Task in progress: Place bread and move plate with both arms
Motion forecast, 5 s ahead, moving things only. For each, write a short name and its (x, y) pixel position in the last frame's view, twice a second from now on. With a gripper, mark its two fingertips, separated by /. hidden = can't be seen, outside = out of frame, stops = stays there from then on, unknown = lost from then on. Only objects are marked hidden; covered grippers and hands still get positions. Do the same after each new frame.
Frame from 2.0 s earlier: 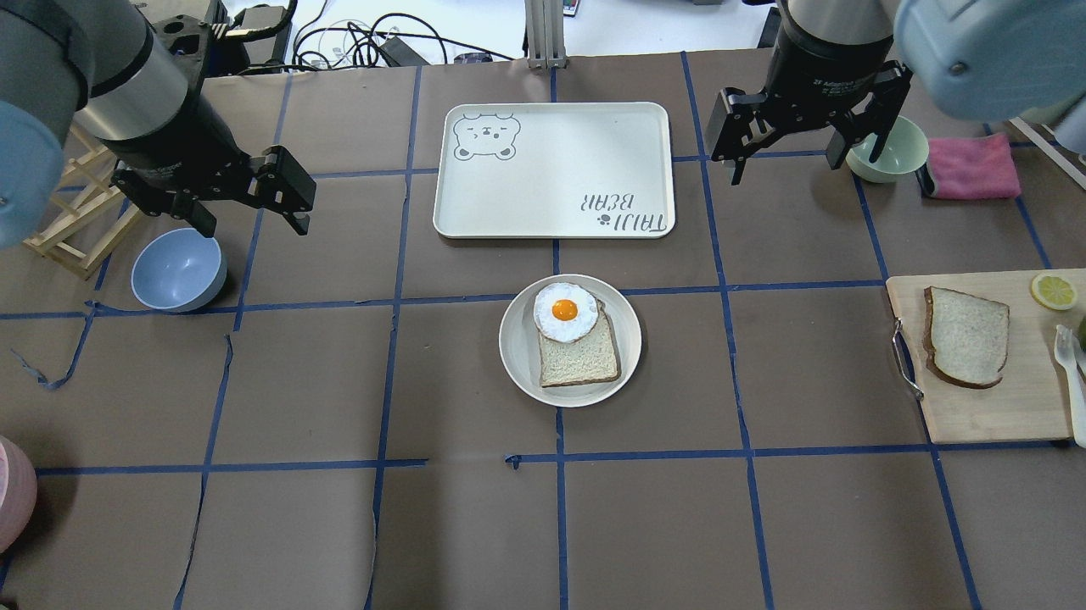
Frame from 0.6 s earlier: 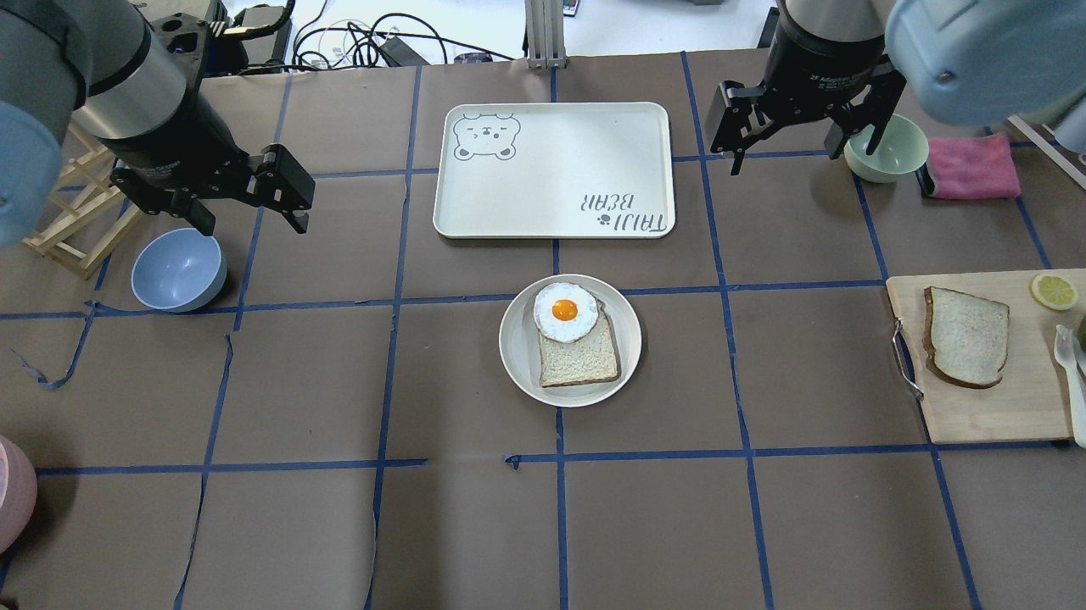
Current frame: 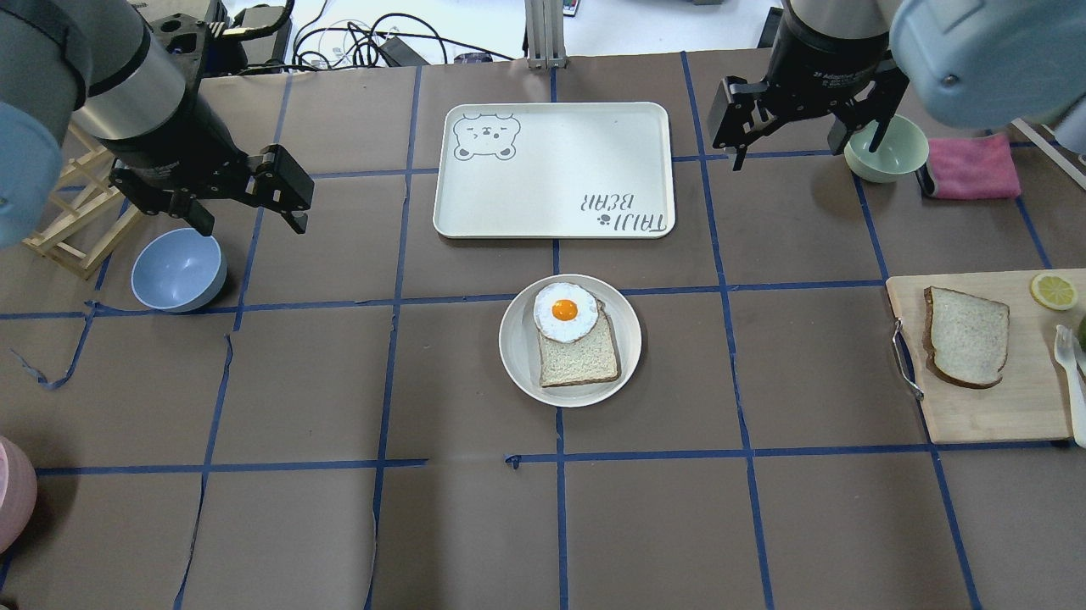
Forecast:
robot's right gripper: (738, 161)/(830, 147) (741, 159)/(834, 144) (749, 180)/(840, 166) (772, 192)/(864, 175) (878, 248)/(967, 247) (935, 307)/(1017, 313) (926, 314)/(1002, 319) (920, 318)/(995, 323) (919, 320)/(989, 324) (926, 323)/(982, 327) (930, 323)/(972, 326)

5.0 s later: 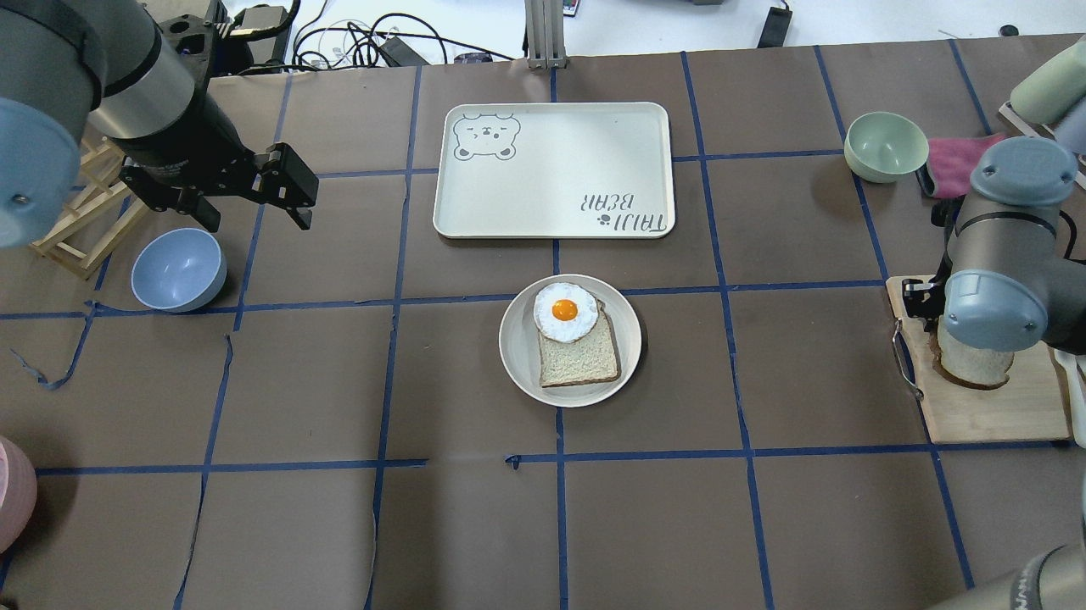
bread slice with dark crust: (972, 339) (974, 339) (975, 340) (975, 342) (976, 341) (972, 334) (962, 308) (894, 288) (765, 283) (647, 293) (604, 298)
robot's right gripper: (930, 323)/(972, 326) (925, 314)/(979, 318) (930, 321)/(966, 324) (946, 325)/(952, 325) (948, 328)/(953, 329) (959, 306)/(964, 306) (960, 271)/(965, 271) (931, 242)/(937, 242) (770, 249)/(775, 249) (631, 261)/(635, 261) (600, 267)/(605, 267)

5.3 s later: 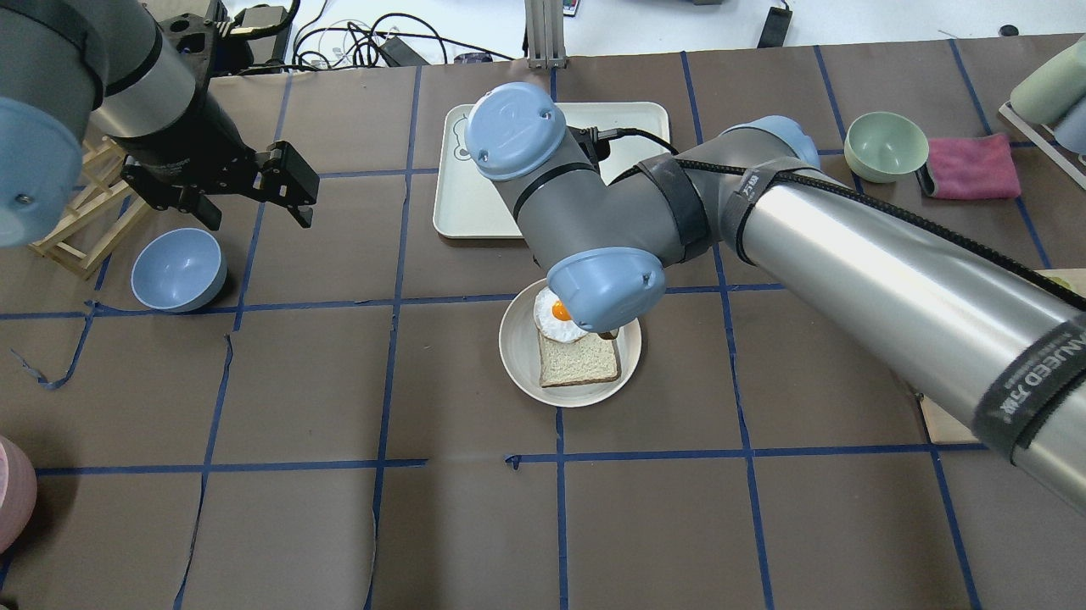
bread slice with dark crust: (604, 300) (598, 310) (592, 319) (581, 330) (571, 328) stops
robot's left gripper: (221, 223)/(305, 221) (221, 222)/(305, 220) (221, 221)/(305, 219) (221, 222)/(305, 219) (221, 222)/(305, 219) (221, 221)/(305, 218) (224, 207)/(307, 204) (248, 215)/(327, 212) (323, 260)/(391, 253) (391, 294)/(454, 289) (434, 324)/(489, 314)
robot's right gripper: (607, 268)/(611, 267) (605, 284)/(609, 284) (595, 296)/(599, 295) (588, 309)/(594, 309) (536, 299)/(591, 296) (544, 254)/(614, 250) (636, 224)/(716, 216) (703, 196)/(792, 183) (695, 171)/(787, 158) (692, 158)/(782, 146) (690, 165)/(777, 153)

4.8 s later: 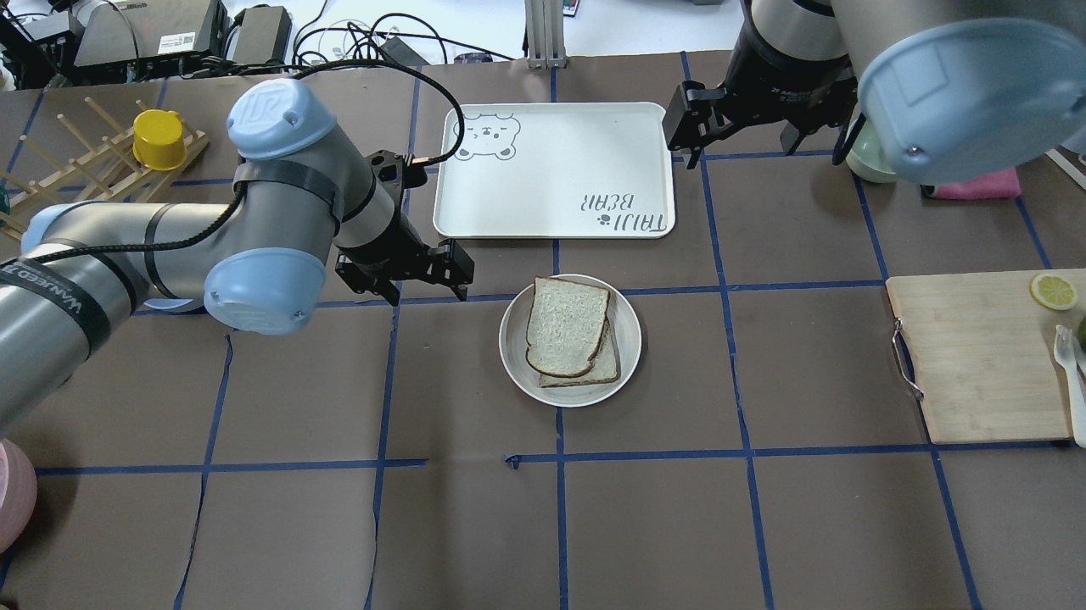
bread slice with dark crust: (567, 327) (567, 327) (567, 327) (566, 325) (558, 313) (552, 270) (533, 213) (539, 166) (550, 155) stops
round white plate: (570, 341) (570, 341) (570, 341) (569, 339) (565, 326) (557, 285) (540, 229) (543, 182) (553, 167) (558, 167) (562, 169)
square pale bread slice: (579, 346) (579, 346) (579, 346) (578, 344) (573, 329) (567, 287) (551, 232) (553, 184) (560, 171) stops
robot's left gripper: (420, 316)/(478, 309) (454, 333)/(498, 323) (471, 341)/(513, 332) (483, 345)/(511, 339) (498, 336)/(501, 335) (491, 300)/(494, 299) (473, 247)/(476, 246) (476, 192)/(478, 191) (490, 172)/(493, 171) (495, 172)/(497, 171) (484, 167)/(510, 161)
robot's right gripper: (689, 163)/(777, 152) (697, 163)/(784, 152) (728, 152)/(816, 142) (731, 150)/(820, 140) (726, 151)/(815, 142) (722, 156)/(809, 148) (721, 164)/(808, 155) stops

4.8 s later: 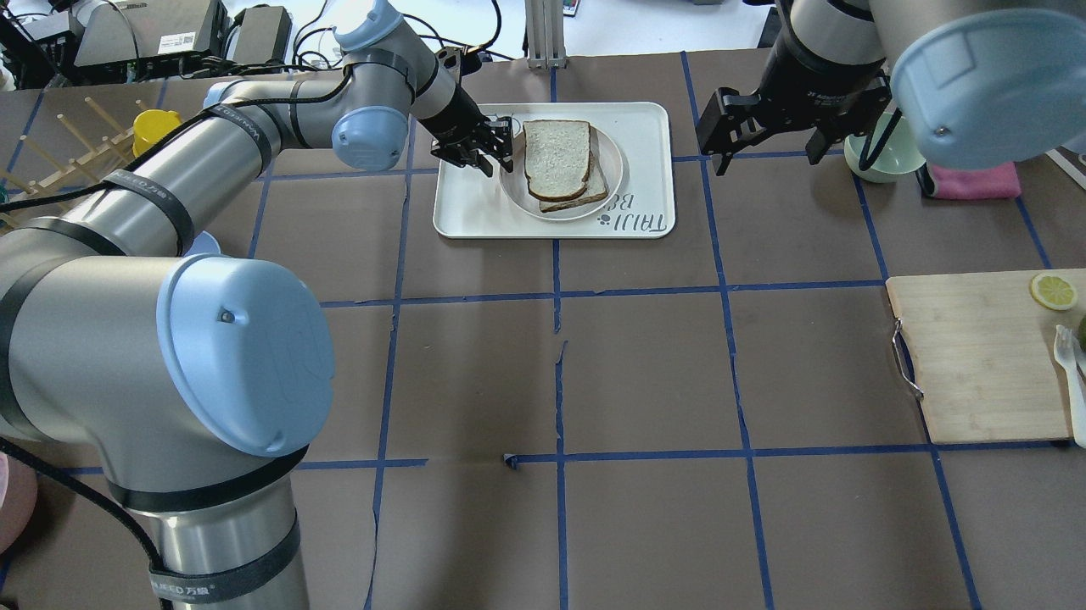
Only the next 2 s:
robot's left gripper: (493, 170)/(504, 168) (448, 156)/(496, 145) (363, 149)/(425, 142) (285, 173)/(360, 171) (259, 213)/(341, 210)

